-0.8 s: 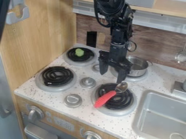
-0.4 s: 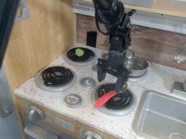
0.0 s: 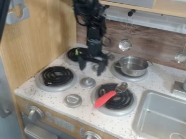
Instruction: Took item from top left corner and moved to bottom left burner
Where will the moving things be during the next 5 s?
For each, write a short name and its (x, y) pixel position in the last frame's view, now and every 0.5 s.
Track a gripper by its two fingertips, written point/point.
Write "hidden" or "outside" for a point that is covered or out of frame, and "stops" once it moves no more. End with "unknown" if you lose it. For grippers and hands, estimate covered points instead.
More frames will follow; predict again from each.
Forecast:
green toy vegetable: (80, 52) (80, 52) (80, 52) (80, 52) (80, 52) (80, 52) (76, 50) (72, 57) (66, 65) (60, 72) (59, 75)
black robot gripper: (81, 70)/(99, 75) (76, 62)/(94, 65) (71, 57)/(88, 57) (71, 52)/(86, 53) (73, 53)/(85, 54) (75, 55)/(85, 55) (71, 54)/(82, 53) (67, 60)/(78, 60) (61, 69)/(72, 68) (53, 76)/(67, 76) (48, 77)/(67, 77)

